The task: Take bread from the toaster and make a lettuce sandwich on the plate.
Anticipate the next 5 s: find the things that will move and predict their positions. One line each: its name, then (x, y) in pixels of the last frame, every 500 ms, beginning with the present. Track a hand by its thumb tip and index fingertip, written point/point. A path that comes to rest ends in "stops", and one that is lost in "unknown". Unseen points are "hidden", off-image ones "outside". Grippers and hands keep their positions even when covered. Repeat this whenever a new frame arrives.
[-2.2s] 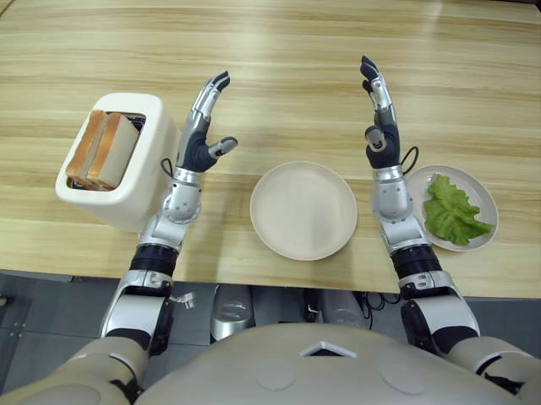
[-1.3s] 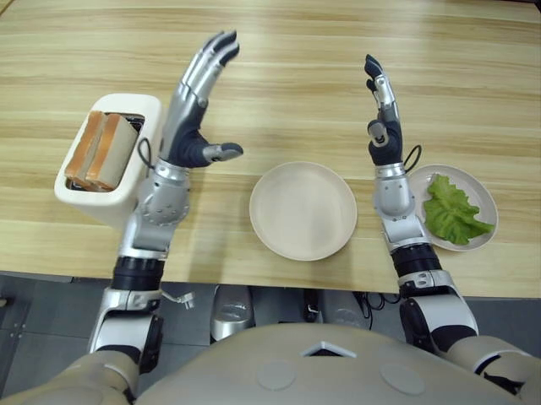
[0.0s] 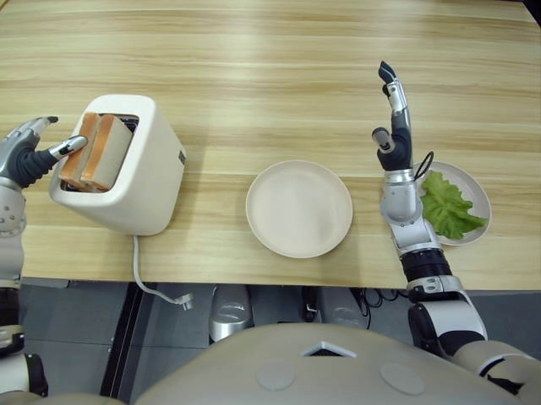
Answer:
white bread slice: (90, 152) (90, 152) (90, 152) (87, 154) (83, 156) (85, 156) (75, 142) (60, 101) (98, 32) (274, 139) (306, 208)
left robot hand: (86, 140)/(57, 119) (95, 146)/(64, 118) (104, 149)/(72, 117) (97, 150)/(66, 120) (88, 150)/(57, 121) (91, 147)/(69, 125) (77, 126)/(64, 111) (57, 101)/(45, 86) outside (267, 121)/(266, 101) (307, 191)/(309, 177)
right robot hand: (376, 132)/(382, 62) (378, 132)/(385, 63) (380, 132)/(388, 64) (381, 132)/(389, 65) (381, 133)/(388, 65) (380, 134)/(387, 66) (377, 135)/(384, 65) (373, 135)/(380, 64) (381, 136)/(388, 66) (426, 160)/(436, 98) (462, 208)/(480, 163)

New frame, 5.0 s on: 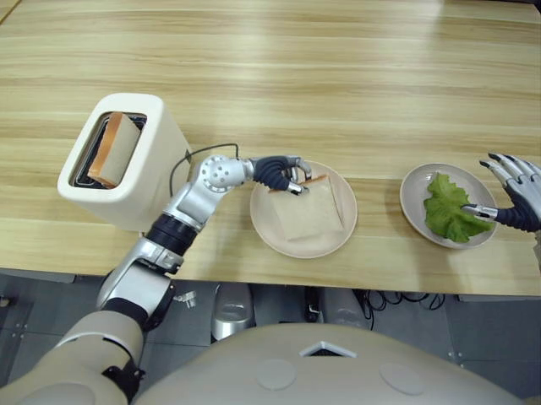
white bread slice: (306, 208) (304, 214) (301, 220) (300, 224) stops
green lettuce leaf: (453, 210) (454, 210) (456, 209) (449, 194) (360, 184) (304, 201) (294, 216) (291, 209) (287, 198) stops
matte beige plate: (304, 209) (302, 213) (300, 216) (298, 218) (298, 218) (298, 218) (298, 218) (296, 217) stops
left robot hand: (307, 191)/(309, 177) (308, 159)/(313, 138) (309, 128)/(317, 99) (296, 103)/(305, 69) (256, 71)/(266, 33) (225, 58)/(238, 18) (210, 52)/(224, 11) (195, 72)/(199, 25) (179, 97)/(169, 44) (143, 130)/(124, 85) (121, 153)/(95, 113)
right robot hand: (462, 208)/(480, 163) (464, 212)/(475, 178) (467, 217)/(470, 193) (463, 201)/(462, 185) (380, 184)/(375, 168) (321, 209)/(315, 188) (312, 240)/(298, 197) (313, 239)/(297, 188) (313, 231)/(299, 176) (313, 231)/(300, 176) (317, 227)/(305, 174)

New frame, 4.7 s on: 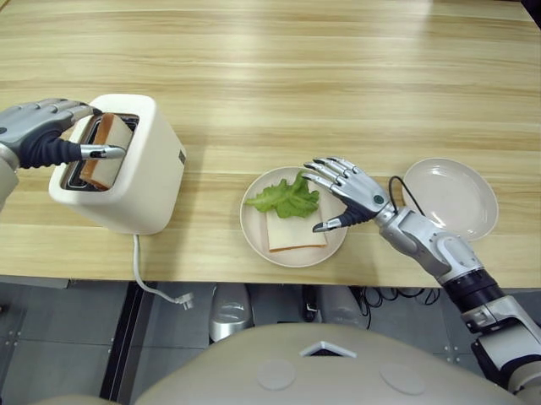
green lettuce leaf: (285, 197) (285, 197) (285, 197) (285, 197) (285, 197) (285, 197) (285, 198) (287, 201) (292, 209) (292, 214) (292, 219)
left robot hand: (125, 153)/(101, 112) (118, 154)/(91, 114) (118, 156)/(91, 116) (120, 155)/(96, 116) (127, 157)/(105, 118) (134, 158)/(113, 119) (138, 158)/(117, 118) (139, 157)/(118, 117) (140, 154)/(121, 115) (143, 155)/(123, 116) (134, 151)/(113, 114)
right robot hand: (314, 230)/(302, 175) (320, 225)/(308, 173) (330, 195)/(324, 181) (316, 219)/(306, 175) (314, 230)/(301, 177) (317, 214)/(306, 188) (318, 206)/(308, 194) (320, 207)/(311, 197) (324, 223)/(314, 213) (322, 233)/(312, 223) (324, 238)/(314, 227)

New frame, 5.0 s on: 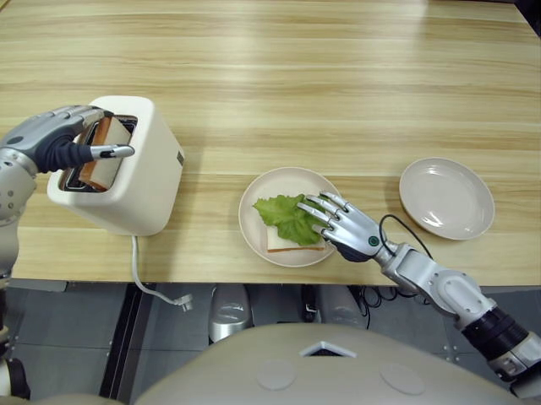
white bread slice: (108, 155) (108, 155) (108, 155) (108, 154) (100, 137) (94, 93) (192, 113) (249, 157) (306, 201) (299, 209) (298, 215)
left robot hand: (134, 151)/(113, 114) (131, 158)/(107, 121) (128, 164)/(101, 127) (122, 166)/(96, 131) (100, 133)/(87, 111) (92, 63)/(83, 48) (194, 86)/(194, 72) (249, 127)/(248, 117) (304, 168)/(303, 161) (296, 181)/(293, 174) (297, 189)/(293, 183)
right robot hand: (324, 238)/(314, 227) (333, 229)/(324, 195) (341, 219)/(335, 163) (349, 211)/(346, 137) (351, 208)/(351, 135) (350, 206)/(351, 134) (354, 200)/(356, 130) (359, 194)/(362, 124) (364, 187)/(369, 118) (365, 185)/(371, 116) (369, 183)/(373, 107)

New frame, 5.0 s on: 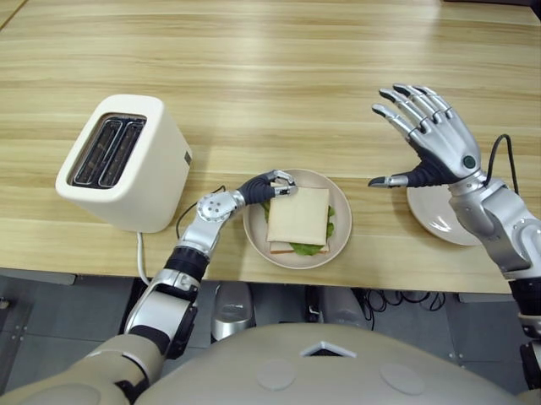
white bread slice: (299, 225) (299, 227) (298, 228) (291, 224) (289, 222) (288, 222) (288, 222) (290, 215) (288, 189) (292, 167) (298, 146)
white bread slice: (298, 215) (298, 217) (299, 219) (298, 220) (298, 215) (298, 213) (298, 213) (300, 208) (297, 181) (301, 158) (308, 137)
green lettuce leaf: (300, 225) (299, 227) (299, 228) (291, 222) (289, 219) (288, 219) (288, 219) (290, 212) (287, 187) (292, 164) (299, 143)
matte beige plate: (298, 219) (296, 220) (296, 220) (290, 217) (289, 215) (288, 215) (288, 215) (290, 208) (288, 182) (293, 160) (300, 140)
left robot hand: (297, 189)/(293, 183) (296, 193)/(294, 186) (299, 195)/(296, 188) (230, 104)/(230, 56) (240, 141)/(241, 115) (233, 206)/(244, 198) (238, 264)/(246, 260) (247, 265)/(253, 261) (259, 237)/(263, 233) (246, 189)/(256, 179) (228, 137)/(245, 118)
right robot hand: (369, 183)/(373, 107) (331, 263)/(302, 198) (324, 287)/(290, 232) (325, 285)/(293, 235) (325, 253)/(293, 188) (320, 226)/(315, 206) (329, 270)/(323, 259) (327, 270)/(320, 260) (316, 240)/(311, 230) (319, 201)/(316, 181) (326, 162)/(325, 130)

